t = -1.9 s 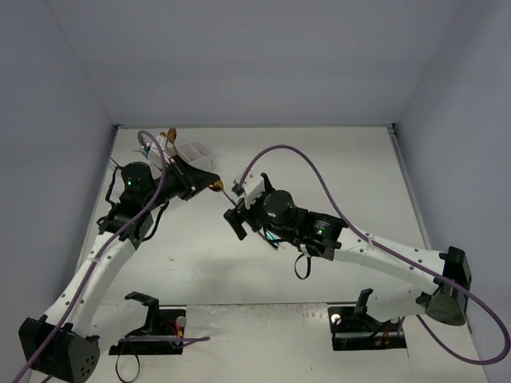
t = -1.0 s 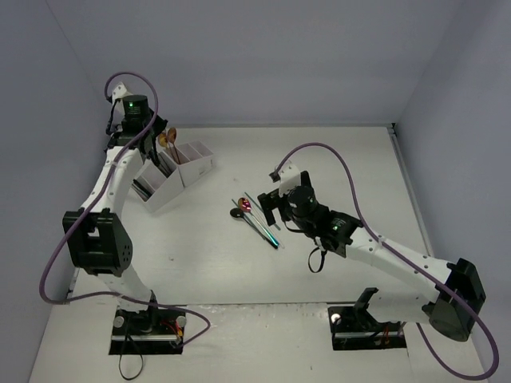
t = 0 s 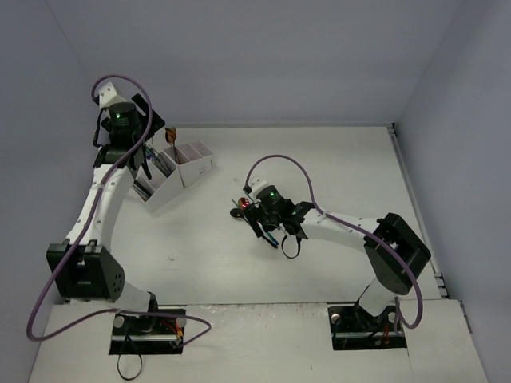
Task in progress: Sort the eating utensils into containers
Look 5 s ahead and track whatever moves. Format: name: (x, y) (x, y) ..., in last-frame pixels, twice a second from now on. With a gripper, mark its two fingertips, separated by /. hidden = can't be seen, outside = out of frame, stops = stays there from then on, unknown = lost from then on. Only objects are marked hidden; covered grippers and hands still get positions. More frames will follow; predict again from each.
black spoon: (254, 227) (254, 227) (254, 227) (254, 227) (254, 227) (254, 227) (254, 226) (249, 225) (232, 232) (232, 232) (229, 223)
robot's left gripper: (136, 131)/(155, 116) (156, 184)/(177, 177) (164, 203)/(185, 198) (167, 204)/(188, 198) (216, 216)/(238, 211) (233, 219)/(246, 213) (232, 221)/(244, 216) (230, 219)/(239, 215) (209, 226)/(218, 221) (216, 225)/(229, 217) (213, 227)/(222, 221)
robot's right gripper: (254, 226)/(270, 215) (248, 223)/(256, 216) (238, 224)/(243, 220) (236, 227)/(242, 222) (273, 198)/(294, 192) (296, 199)/(319, 197) (297, 203)/(319, 201) stops

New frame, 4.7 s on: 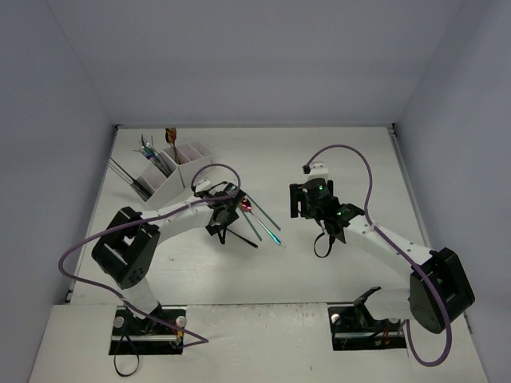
black spoon: (232, 232) (227, 217) (221, 201) hidden hidden hidden hidden hidden (168, 149) stops
robot's left gripper: (215, 227)/(227, 219) (214, 225)/(217, 223) (211, 193)/(214, 191) (167, 127)/(170, 125) (156, 116)/(159, 115) (159, 130)/(163, 129) (149, 140)/(167, 132) (215, 181)/(234, 173) (246, 213)/(256, 210) (248, 217)/(255, 215) (246, 218)/(249, 216)

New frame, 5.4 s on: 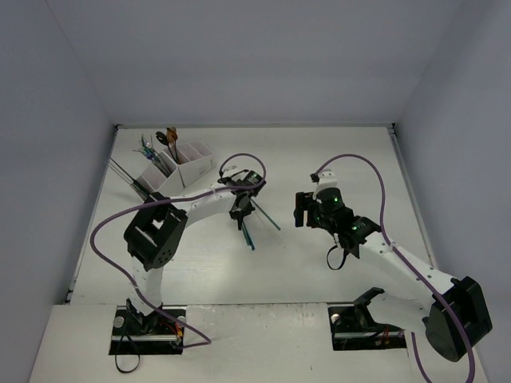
iridescent spoon: (243, 222) (232, 184) hidden hidden hidden hidden hidden hidden (171, 146) stops
teal chopstick: (240, 222) (240, 222) (240, 222) (240, 222) (240, 222) (240, 222) (240, 222) (240, 222) (240, 222) (227, 193) (212, 136)
robot's left gripper: (238, 215)/(241, 213) (221, 164)/(224, 163) (156, 118)/(159, 117) (161, 129)/(164, 128) (152, 135)/(166, 129) (150, 137)/(174, 129) (215, 208)/(234, 205) (228, 219)/(241, 215) (233, 214)/(238, 213) (223, 192)/(226, 191) (193, 103)/(196, 102)
robot's right gripper: (295, 213)/(316, 210) (295, 213)/(316, 210) (293, 217)/(314, 213) (291, 219)/(312, 215) (288, 214)/(308, 209) (278, 214)/(298, 207) (285, 218)/(305, 212) (287, 219)/(308, 213) (287, 219)/(308, 213) (287, 220)/(307, 214) (283, 221)/(304, 215)

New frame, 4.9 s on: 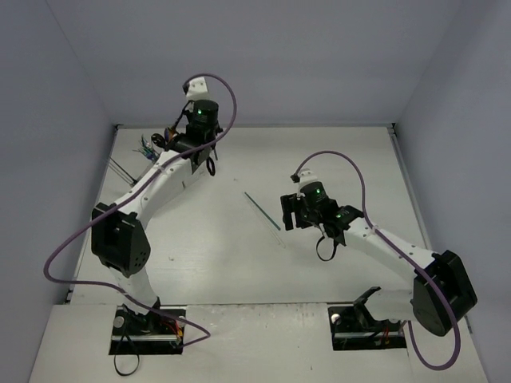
teal chopstick: (212, 136) hidden hidden hidden (199, 140) stops
teal chopstick: (263, 211) (263, 211) (263, 211) (263, 211) (263, 211) (263, 211) (263, 211) (263, 211) (265, 208) (254, 191) (244, 177)
robot's left gripper: (206, 121)/(209, 121) (190, 110)/(193, 109) (192, 129)/(195, 128) (190, 138)/(197, 136) (181, 123)/(196, 119) (166, 165)/(193, 160) (169, 203)/(198, 201) (174, 213)/(203, 212) (177, 217)/(205, 215) (195, 211)/(220, 207) (221, 184)/(244, 179)
robot's right gripper: (284, 219)/(304, 213) (283, 221)/(303, 215) (283, 221)/(302, 215) (282, 220)/(302, 214) (279, 218)/(295, 212) (271, 226)/(284, 218) (270, 227)/(281, 221) (272, 225)/(280, 220) (274, 223)/(276, 222) (269, 211)/(272, 210) (255, 197)/(257, 196)

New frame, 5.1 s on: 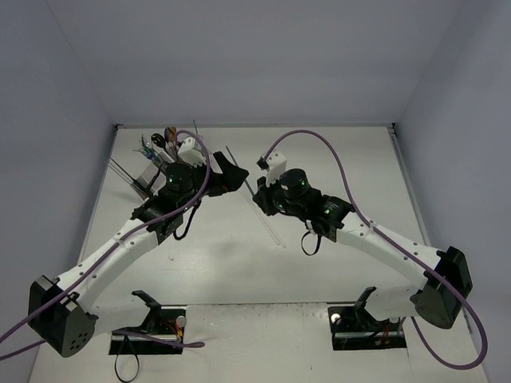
teal chopstick: (242, 175) (240, 176) (236, 159) (205, 120) hidden hidden hidden (197, 139) stops
robot's left gripper: (226, 176)/(248, 171) (241, 167)/(245, 166) (237, 149)/(240, 149) (200, 107)/(203, 106) (199, 119)/(202, 118) (196, 131)/(200, 131) (190, 137)/(203, 135) (190, 125)/(210, 121) (199, 188)/(218, 188) (197, 194)/(216, 197) (196, 194)/(215, 197)
robot's right gripper: (253, 198)/(255, 197) (251, 199)/(253, 197) (247, 200)/(266, 189) (266, 204)/(286, 195) (267, 210)/(287, 202) (268, 214)/(287, 205) (269, 216)/(289, 207) (278, 233)/(296, 227) (280, 243)/(297, 238) (282, 248)/(298, 243) (276, 237)/(289, 232)

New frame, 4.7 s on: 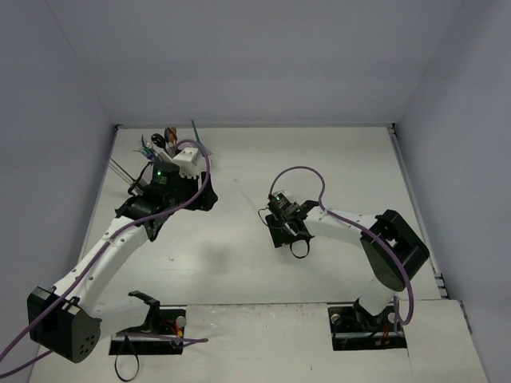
white chopstick: (265, 221) (267, 217) (271, 214) (270, 207) (269, 201) (268, 195) (264, 191) (259, 186) (257, 182) (235, 157) (192, 106)
robot's left gripper: (197, 194)/(216, 197) (196, 194)/(215, 197) (195, 193)/(214, 196) (195, 193)/(214, 196) (203, 193)/(221, 194) (220, 192)/(238, 192) (229, 169)/(246, 168) (241, 171)/(258, 170) (256, 169)/(259, 168) (244, 154)/(247, 154) (188, 103)/(192, 102)
robot's right gripper: (279, 244)/(293, 239) (277, 235)/(289, 230) (282, 231)/(289, 229) (278, 224)/(281, 223) (281, 223)/(283, 223) (273, 207)/(276, 206) (267, 202)/(269, 201) (263, 198)/(265, 196) (261, 199)/(264, 197) (257, 199)/(278, 187) (268, 205)/(290, 196)

